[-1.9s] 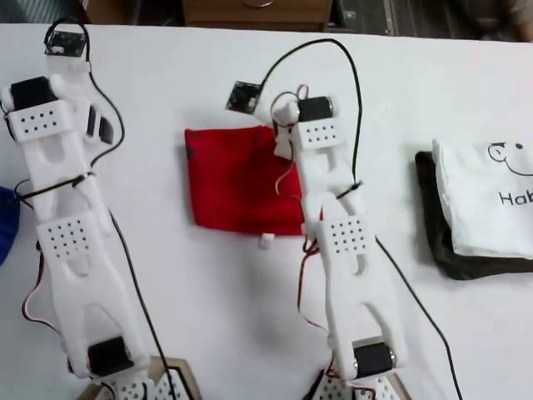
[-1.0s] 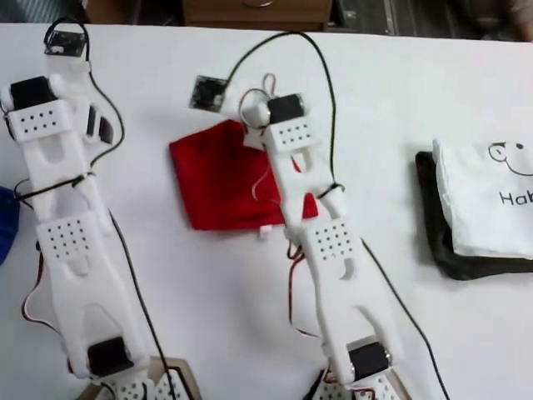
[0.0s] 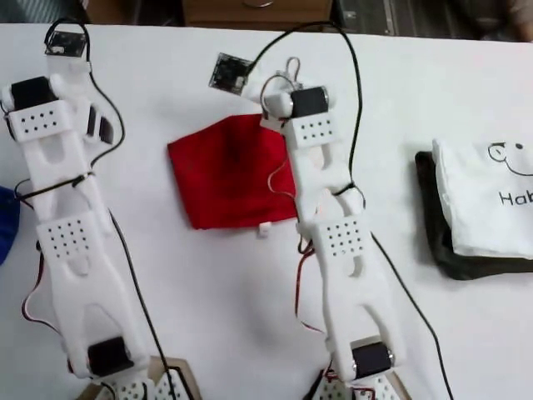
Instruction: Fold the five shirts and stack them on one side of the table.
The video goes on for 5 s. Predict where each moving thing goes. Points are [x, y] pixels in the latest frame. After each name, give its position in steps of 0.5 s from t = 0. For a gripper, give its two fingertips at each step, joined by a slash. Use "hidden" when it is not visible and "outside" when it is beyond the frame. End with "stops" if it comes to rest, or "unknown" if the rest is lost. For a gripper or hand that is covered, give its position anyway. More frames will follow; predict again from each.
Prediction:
red shirt: [242, 172] [242, 173] [242, 174] [242, 176] [242, 176] [242, 177] [243, 177] [243, 176] [244, 178] [251, 184] [257, 185]
left gripper: [108, 145]/[102, 147] [107, 146]/[100, 148] [105, 146]/[99, 148] [104, 147]/[98, 148] [104, 147]/[97, 148] [104, 147]/[97, 148] [103, 147]/[96, 148] [101, 147]/[94, 149] stops
right gripper: [270, 123]/[277, 120] [234, 152]/[241, 148] [236, 147]/[243, 143] [239, 143]/[245, 139] [242, 142]/[248, 138] [238, 150]/[244, 146] [238, 154]/[245, 150] [238, 152]/[244, 148] [236, 152]/[242, 148] [240, 159]/[247, 155] [250, 155]/[256, 151]

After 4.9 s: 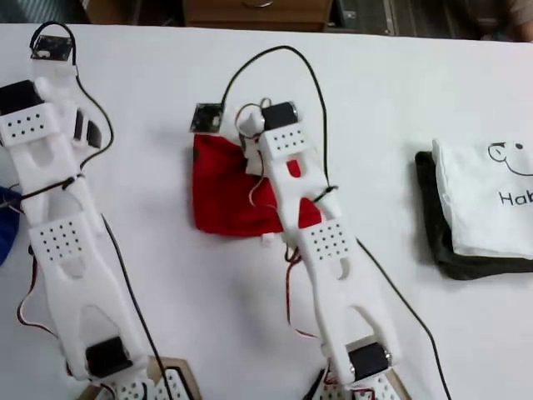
red shirt: [257, 185] [259, 186] [260, 186] [261, 185] [261, 185] [263, 182] [263, 182] [263, 182] [263, 182] [263, 181] [263, 176]
right gripper: [249, 158]/[256, 154] [252, 146]/[259, 142] [258, 137]/[265, 133] [266, 136]/[273, 133] [248, 144]/[254, 140] [264, 138]/[271, 135] [248, 138]/[255, 134] [246, 194]/[266, 183] [246, 219]/[275, 203] [244, 226]/[277, 208] [246, 203]/[265, 193]

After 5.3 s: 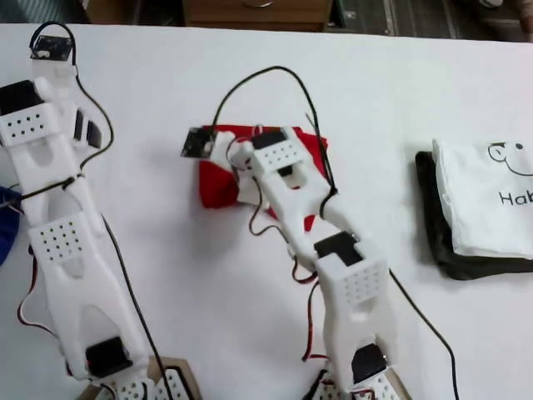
red shirt: [263, 173] [282, 169] [306, 162] [375, 143] [443, 123] [490, 123] [523, 136] [529, 137] [516, 178] [498, 192] [482, 197]
left gripper: [97, 149]/[91, 151] [89, 152]/[82, 153] [89, 152]/[82, 153] [97, 150]/[90, 152] [104, 148]/[98, 150] [108, 148]/[101, 149] [108, 148]/[101, 149] [108, 148]/[102, 149] [108, 148]/[102, 149] [106, 148]/[99, 150] [104, 149]/[97, 151]
right gripper: [250, 188]/[257, 184] [279, 169]/[286, 166] [309, 150]/[317, 148] [381, 130]/[388, 130] [453, 110]/[460, 113] outside outside outside [523, 155]/[530, 159] [496, 160]/[503, 163] [464, 161]/[474, 164]

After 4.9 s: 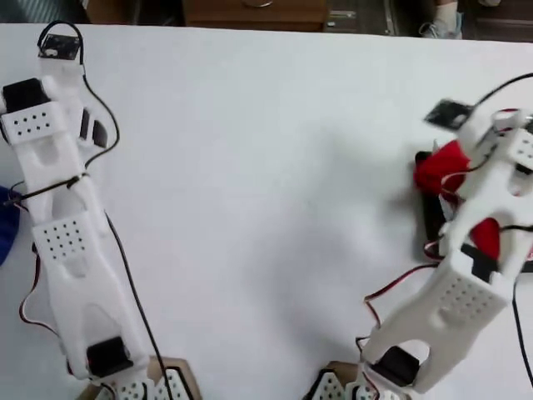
red shirt: [484, 198] [477, 195] [477, 195] [477, 195] [479, 198] [482, 198] [493, 200] [504, 203] stops
right gripper: [468, 164]/[476, 167] [456, 151]/[476, 154] [474, 148]/[491, 153] [456, 149]/[471, 153] [456, 154]/[467, 157] [461, 158]/[471, 161] [490, 158]/[499, 162] [516, 157]/[525, 162] [507, 150]/[515, 155] [476, 148]/[484, 152] [449, 152]/[458, 155]

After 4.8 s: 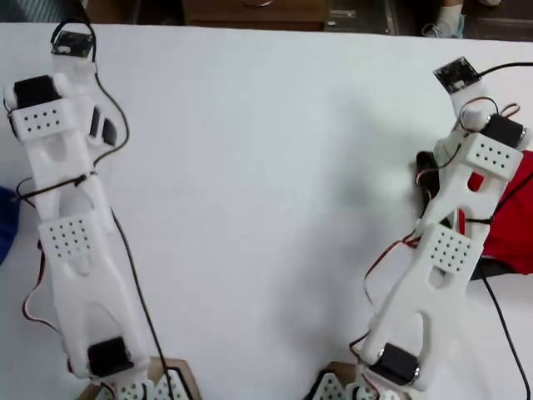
left gripper: [112, 147]/[106, 148] [112, 147]/[106, 148] [112, 147]/[106, 148] [112, 147]/[106, 148] [112, 147]/[106, 148] [111, 147]/[104, 149] [110, 148]/[103, 149] [97, 150]/[91, 152] outside outside outside
right gripper: [450, 152]/[458, 155] [449, 152]/[457, 156] [444, 144]/[452, 148] [447, 149]/[455, 152] [449, 152]/[457, 156] [443, 147]/[451, 150] [435, 138]/[443, 141] [426, 125]/[434, 128] [451, 104]/[461, 107] [458, 129]/[469, 131] [438, 189]/[449, 189]

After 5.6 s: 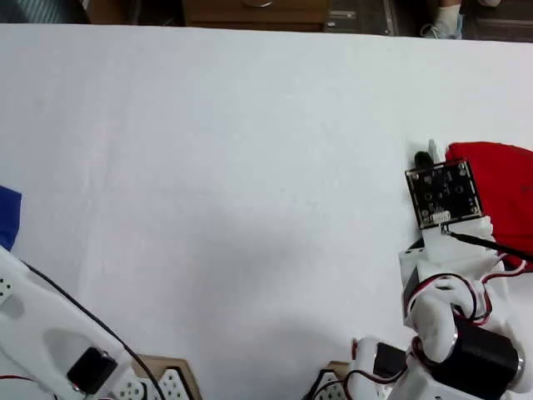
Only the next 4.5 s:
teal printed shirt: hidden [5, 218] [38, 205] [93, 183] [149, 161] [173, 156] [177, 162] [177, 162] [183, 159] [190, 158]
dark blue shirt: [6, 221] [6, 221] [7, 218] [8, 214] [10, 210] stops
left gripper: outside outside outside outside [169, 119]/[162, 122] [164, 112]/[145, 120] [139, 105]/[102, 121] outside outside outside
right gripper: [414, 260]/[425, 258] [414, 260]/[425, 258] [413, 259]/[424, 256] [411, 256]/[422, 254] [410, 254]/[420, 252] [396, 251]/[407, 247] [367, 244]/[379, 238] [260, 218]/[280, 204] [238, 183]/[248, 177] [293, 148]/[313, 138]

